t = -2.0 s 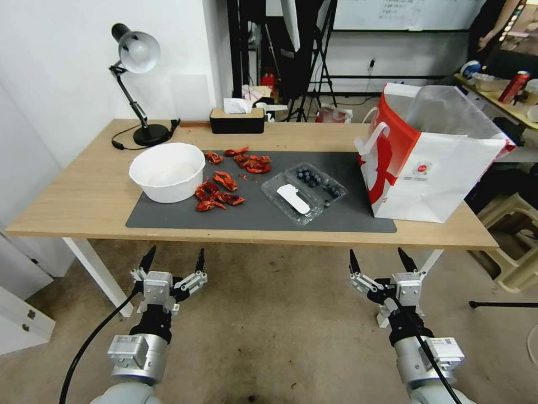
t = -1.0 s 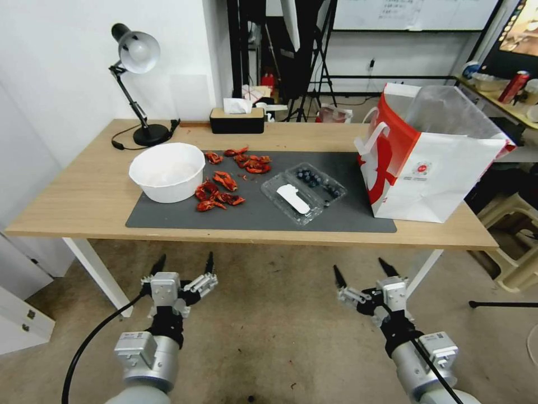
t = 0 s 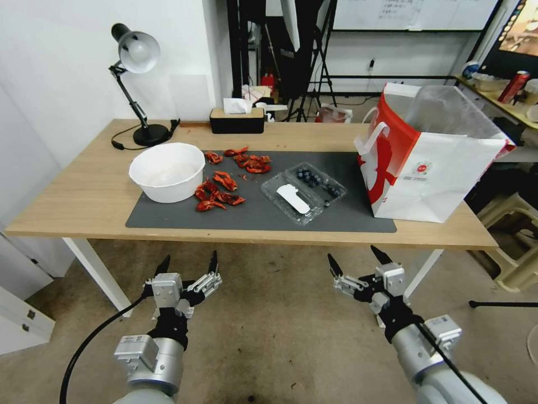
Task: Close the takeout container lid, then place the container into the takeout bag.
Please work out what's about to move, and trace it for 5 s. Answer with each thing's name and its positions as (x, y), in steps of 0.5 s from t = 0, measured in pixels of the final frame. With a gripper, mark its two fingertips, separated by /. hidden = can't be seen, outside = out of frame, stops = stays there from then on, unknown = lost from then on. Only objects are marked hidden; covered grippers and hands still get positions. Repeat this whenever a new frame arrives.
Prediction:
robot's left gripper: (171, 257)/(216, 252) (170, 259)/(214, 254) (168, 262)/(212, 256) (166, 264)/(210, 258) (167, 265)/(210, 259) (168, 268)/(211, 261) (165, 261)/(209, 253) (167, 264)/(211, 257) stops
robot's right gripper: (371, 248)/(330, 256) (363, 208)/(329, 216) (355, 181)/(322, 185) (347, 180)/(314, 183) (361, 171)/(326, 176) (369, 161)/(333, 167) (368, 168)/(334, 176) (371, 173)/(338, 180) (367, 175)/(334, 181) (364, 175)/(331, 182) (362, 176)/(330, 183)

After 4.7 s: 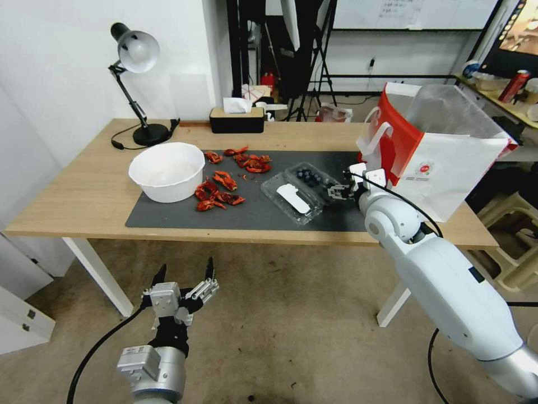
clear plastic blueberry container: (303, 193) (303, 193) (303, 193) (303, 193) (303, 193) (303, 193) (303, 193) (304, 192) (307, 189) (312, 184) (319, 181)
robot's right gripper: (364, 176)/(331, 183) (362, 177)/(329, 184) (365, 179)/(332, 185) (367, 182)/(334, 187) (368, 184)/(336, 189) (368, 184)/(335, 189) (369, 185)/(336, 189) (372, 187)/(338, 190) (373, 189)/(339, 192) (374, 193)/(340, 194) (374, 197)/(339, 198)

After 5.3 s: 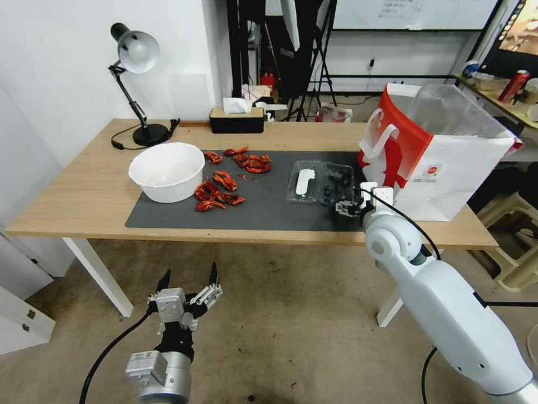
robot's left gripper: (172, 271)/(215, 264) (171, 272)/(215, 265) (171, 272)/(214, 264) (170, 271)/(214, 264) (171, 269)/(214, 262) (172, 268)/(215, 261) (173, 263)/(216, 255) (193, 245)/(222, 227) (232, 236)/(246, 210) (260, 229)/(270, 201) (272, 230)/(281, 201)
robot's right gripper: (376, 198)/(341, 199) (378, 180)/(342, 182) (393, 171)/(354, 173) (388, 178)/(349, 181) (403, 222)/(363, 224) (401, 256)/(360, 258) (397, 255)/(357, 257) (389, 245)/(349, 249) (384, 243)/(345, 247) (385, 249)/(346, 253) (383, 250)/(343, 254)

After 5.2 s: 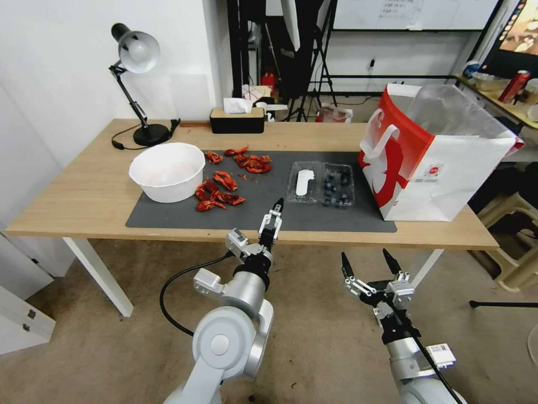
robot's left gripper: (275, 230)/(283, 200) (280, 229)/(287, 199) (280, 230)/(287, 199) (293, 213)/(301, 183) (306, 201)/(317, 171) (304, 208)/(317, 180) (303, 209)/(318, 183) (303, 207)/(319, 182) (303, 205)/(318, 180) (303, 204)/(317, 178) (301, 197)/(313, 171)

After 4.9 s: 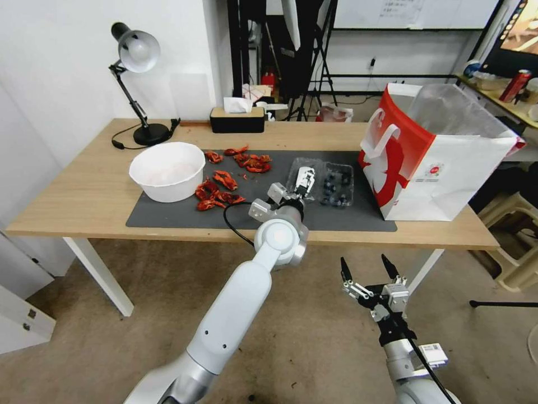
clear plastic blueberry container: (320, 183) (322, 181) (328, 179) (333, 178) (335, 178) (338, 179) stops
robot's left gripper: (300, 199)/(313, 172) (303, 192)/(315, 165) (309, 184)/(322, 157) (318, 178)/(333, 151) (328, 182)/(345, 156) (340, 187)/(362, 163) (343, 193)/(366, 175) (341, 195)/(351, 188) (341, 193)/(341, 193) (336, 197)/(336, 197) (334, 195)/(334, 195)
robot's right gripper: (381, 256)/(342, 259) (381, 257)/(342, 260) (381, 256)/(342, 260) (382, 256)/(343, 259) (382, 256)/(343, 259) (381, 256)/(342, 259) (381, 257)/(342, 260) (379, 256)/(341, 258) (379, 246)/(341, 249) (382, 231)/(345, 234) (381, 217)/(358, 207)

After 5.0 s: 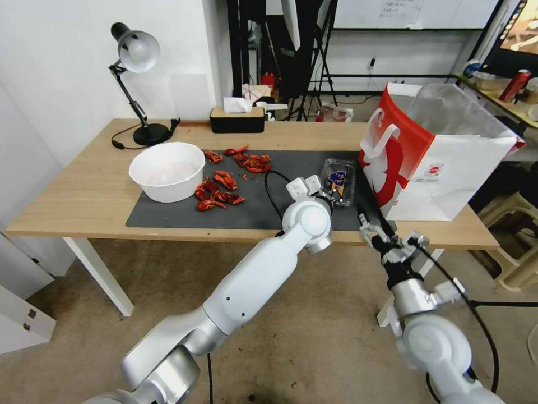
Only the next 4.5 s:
robot's right gripper: (381, 217)/(358, 207) (359, 204)/(350, 183) (356, 198)/(344, 174) (360, 197)/(345, 173) (368, 195)/(351, 172) (365, 198)/(346, 176) (359, 200)/(340, 179) (353, 198)/(332, 178) (350, 197)/(329, 177) (346, 198)/(326, 179)

